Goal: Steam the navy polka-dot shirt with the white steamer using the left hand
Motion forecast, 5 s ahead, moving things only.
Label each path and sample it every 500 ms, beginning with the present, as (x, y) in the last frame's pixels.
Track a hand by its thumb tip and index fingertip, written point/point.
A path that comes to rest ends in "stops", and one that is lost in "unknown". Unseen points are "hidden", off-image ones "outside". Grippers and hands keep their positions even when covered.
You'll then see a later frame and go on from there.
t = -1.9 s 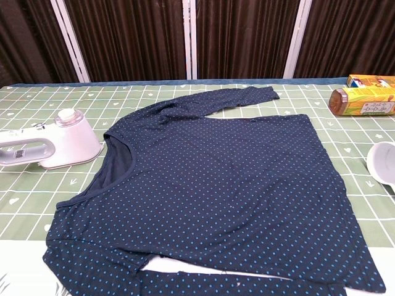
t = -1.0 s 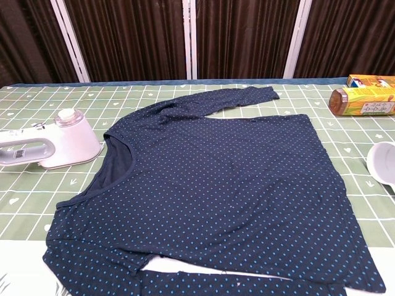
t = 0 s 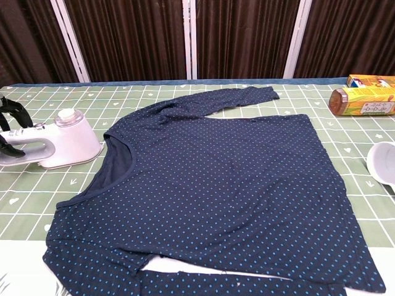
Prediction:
white handheld steamer: (56, 142) (59, 141) (54, 136) (87, 119) (137, 130) (180, 160) (185, 166) (200, 171) (216, 178) (197, 172) (170, 166)
left robot hand: (24, 154)/(31, 129) (33, 145)/(31, 131) (34, 134)/(31, 121) (68, 116)/(66, 100) (120, 124)/(120, 108) (164, 153)/(165, 137) (169, 162)/(169, 146) (182, 166)/(183, 151) (197, 171)/(199, 156) (179, 167)/(181, 152) (152, 163)/(154, 147)

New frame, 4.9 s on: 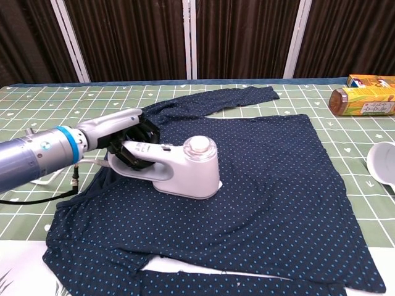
white handheld steamer: (172, 166) (162, 166) (177, 176) (198, 188) (193, 187) (176, 181) (160, 176) (145, 172) (132, 167) (119, 146) (85, 128)
left robot hand: (154, 163)/(156, 147) (144, 162)/(146, 147) (157, 171)/(160, 155) (178, 183)/(181, 166) (174, 183)/(176, 167) (158, 178)/(160, 161) (142, 174)/(144, 158) (129, 170)/(130, 154) (116, 166)/(118, 150) (104, 146)/(103, 130) (72, 128)/(69, 113)

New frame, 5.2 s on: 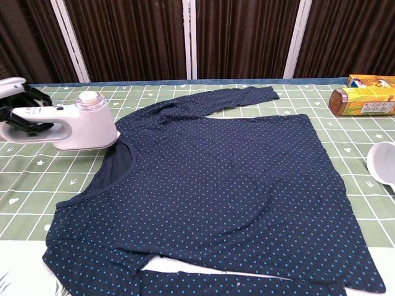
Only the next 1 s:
white handheld steamer: (66, 123) (59, 137) (56, 143)
left robot hand: (54, 125)/(49, 109) (37, 144)/(48, 109) outside

